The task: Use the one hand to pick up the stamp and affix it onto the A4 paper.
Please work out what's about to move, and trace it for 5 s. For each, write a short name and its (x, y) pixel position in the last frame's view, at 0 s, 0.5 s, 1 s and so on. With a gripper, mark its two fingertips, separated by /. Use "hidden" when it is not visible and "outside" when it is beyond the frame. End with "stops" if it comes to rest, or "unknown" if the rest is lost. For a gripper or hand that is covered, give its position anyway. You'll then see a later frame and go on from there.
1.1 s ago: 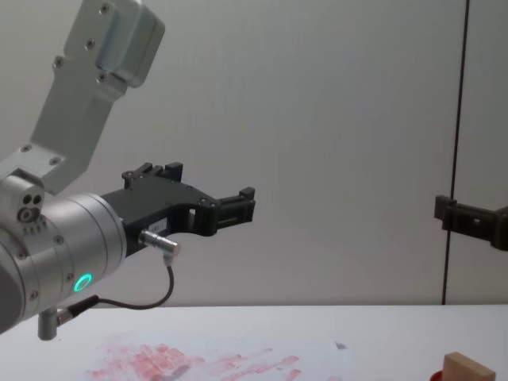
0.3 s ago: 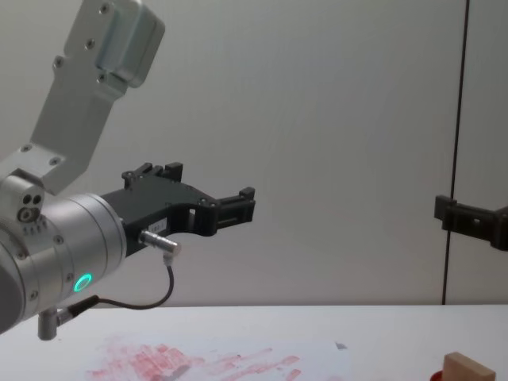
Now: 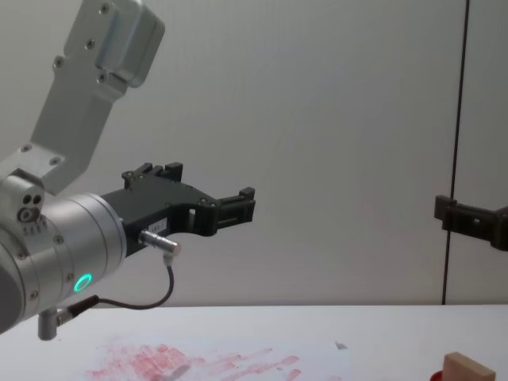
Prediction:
wooden stamp: (468, 376) (468, 376) (468, 376) (468, 376) (468, 376) (468, 376) (468, 376) (470, 376) (461, 365) (411, 323) (330, 295)
robot's right gripper: (441, 196)/outside (443, 198)/outside (480, 245)/outside (488, 311)/outside (474, 346)/outside (452, 360)/outside (443, 361)/(500, 343) (454, 357)/(482, 349) (459, 354)/(474, 349) (411, 294)/(426, 291) (321, 257)/(335, 254)

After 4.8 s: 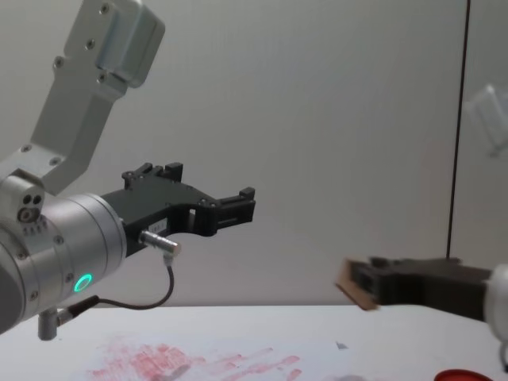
wooden stamp: (358, 284) (287, 311) (268, 376) (268, 379) (270, 379) (313, 295) (433, 294) (473, 327) (479, 352) (477, 364) (472, 374)
robot's right gripper: (351, 257)/(365, 254) (283, 286)/(298, 281) (263, 354)/(277, 346) (265, 379)/(278, 373) (264, 370)/(278, 362) (304, 272)/(318, 268) (425, 268)/(439, 265) (465, 302)/(479, 297) (468, 329)/(481, 323) (466, 344)/(478, 337) (453, 353)/(481, 337)

